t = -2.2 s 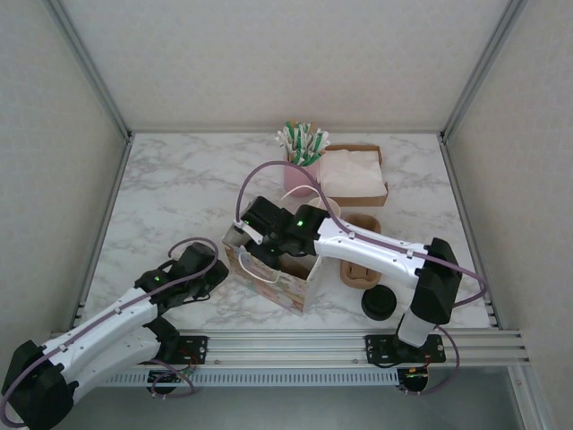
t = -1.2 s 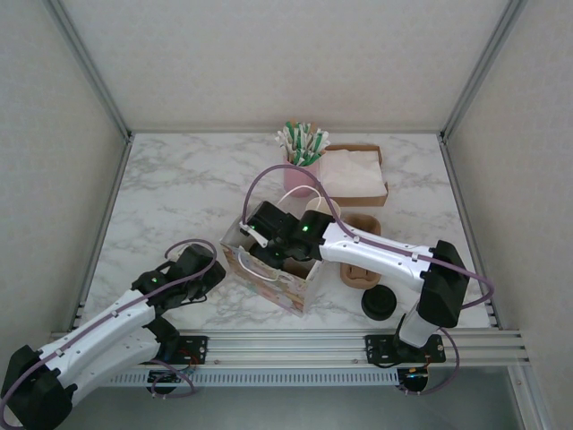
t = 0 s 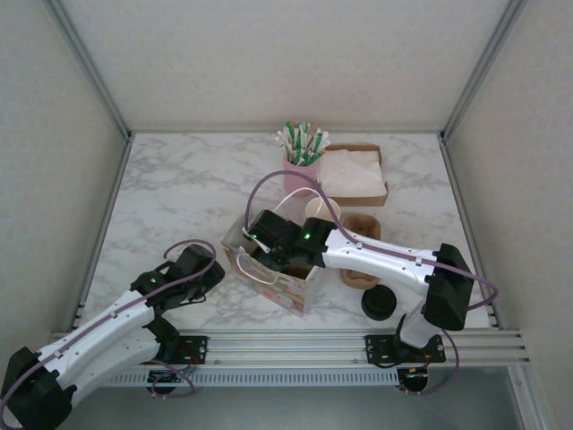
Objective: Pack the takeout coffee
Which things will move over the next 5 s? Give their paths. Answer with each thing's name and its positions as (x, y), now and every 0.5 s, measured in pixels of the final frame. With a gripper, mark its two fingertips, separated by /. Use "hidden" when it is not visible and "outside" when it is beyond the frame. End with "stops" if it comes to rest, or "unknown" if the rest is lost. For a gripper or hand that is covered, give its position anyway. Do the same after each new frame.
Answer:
paper gift bag: (273, 255) (272, 254) (272, 254) (271, 254) (271, 254) (272, 257) (274, 261) (276, 265) (268, 261) (260, 253) (255, 247)
robot's left gripper: (206, 279)/(217, 270) (204, 279)/(216, 270) (204, 279)/(215, 270) (203, 278)/(215, 269) (203, 278)/(214, 269) (202, 277)/(214, 268) (202, 278)/(214, 269) (202, 278)/(213, 269) (198, 272)/(210, 263) (190, 268)/(202, 259) (190, 268)/(202, 259)
robot's right gripper: (263, 265)/(277, 248) (261, 264)/(276, 247) (254, 260)/(269, 244) (254, 263)/(268, 246) (250, 259)/(265, 241) (257, 267)/(271, 250) (259, 270)/(273, 253) (262, 273)/(277, 257) (256, 269)/(272, 254) (235, 254)/(251, 239) (225, 246)/(252, 224)

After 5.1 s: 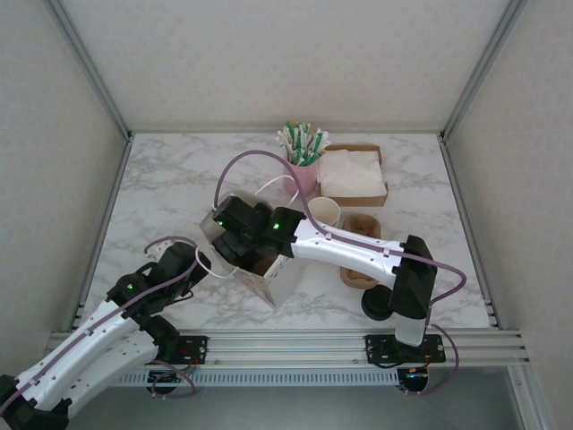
white wrapped straw: (297, 154) hidden (297, 154) (297, 154) (297, 154) (300, 140) (309, 121) (309, 162) (297, 220) (279, 236) (276, 246)
robot's left gripper: (190, 268)/(202, 259) (189, 267)/(201, 258) (183, 244)/(197, 237) (169, 230)/(184, 224) (169, 229)/(184, 224) (167, 229)/(182, 223) (165, 231)/(180, 225) (162, 215)/(175, 207) (200, 201)/(212, 194) (204, 208)/(218, 204) (201, 213)/(217, 211)
robot's right gripper: (224, 242)/(251, 219) (232, 203)/(262, 180) (295, 134)/(321, 125) (290, 123)/(305, 119) (295, 122)/(305, 119) (302, 116)/(302, 116) (328, 75)/(328, 75) (353, 138)/(353, 138) (320, 182)/(320, 182) (281, 198)/(281, 198) (261, 213)/(266, 209)

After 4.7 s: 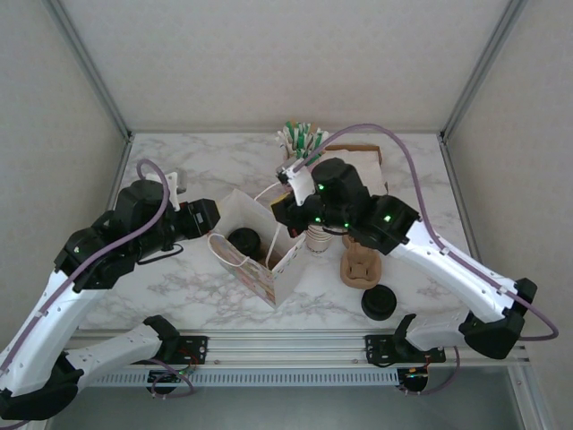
white paper napkin: (352, 173) (352, 173) (352, 173) (352, 173) (352, 173) (352, 173) (352, 173) (351, 164) (348, 143) (346, 121) (266, 165)
robot's left gripper: (202, 211)/(217, 208) (197, 213)/(214, 210) (188, 214)/(205, 212) (168, 210)/(188, 206) (165, 208)/(186, 203) (176, 206)/(197, 202) (176, 206)/(197, 202) (174, 207)/(195, 203) (168, 208)/(188, 204) (158, 213)/(178, 207) (156, 222)/(175, 216)
robot's right gripper: (272, 206)/(272, 206) (260, 211)/(267, 205) (278, 182)/(288, 174) (343, 145)/(361, 141) (361, 159)/(375, 161) (349, 171)/(363, 172) (346, 177)/(359, 179) (350, 179)/(351, 179) (359, 149)/(359, 149) (357, 128)/(357, 128) (288, 167)/(288, 167)

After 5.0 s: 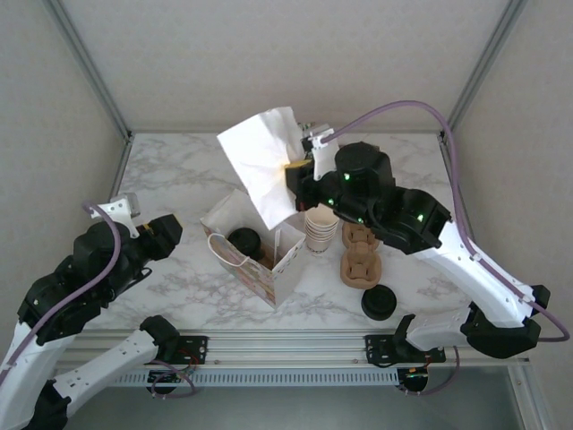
white paper napkin: (266, 165) (263, 174) (271, 183) (264, 207) (261, 218) (260, 228) (263, 236) (264, 239) stops
robot's left gripper: (156, 222)/(175, 216) (158, 226)/(176, 219) (161, 226)/(178, 219) (163, 226)/(179, 219) (164, 227)/(181, 220) (165, 227)/(182, 221) (165, 228)/(182, 221) (165, 228)/(182, 221) (166, 227)/(183, 220) (154, 220)/(188, 208) (125, 199)/(168, 189)
robot's right gripper: (287, 168)/(287, 168) (282, 181)/(282, 181) (287, 189)/(288, 189) (269, 217)/(269, 216) (262, 228)/(262, 227) (261, 233)/(261, 233) (263, 237)/(263, 237) (261, 245)/(265, 237) (249, 225)/(258, 214) (290, 200)/(315, 185) (361, 186)/(404, 182)

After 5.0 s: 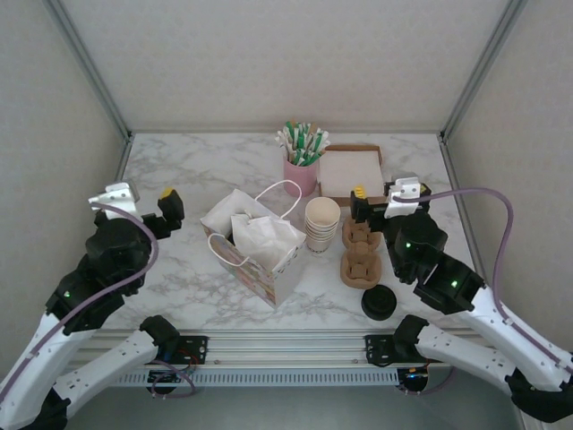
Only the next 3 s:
robot's left gripper: (124, 199)/(167, 189) (109, 204)/(149, 190) (127, 221)/(160, 206) (135, 220)/(166, 205) (148, 214)/(179, 203) (156, 211)/(187, 203) (156, 211)/(187, 202)
robot's right gripper: (361, 186)/(404, 182) (389, 193)/(426, 196) (391, 212)/(423, 218) (386, 212)/(417, 217) (382, 209)/(413, 213) (377, 206)/(407, 209) (377, 204)/(407, 208)

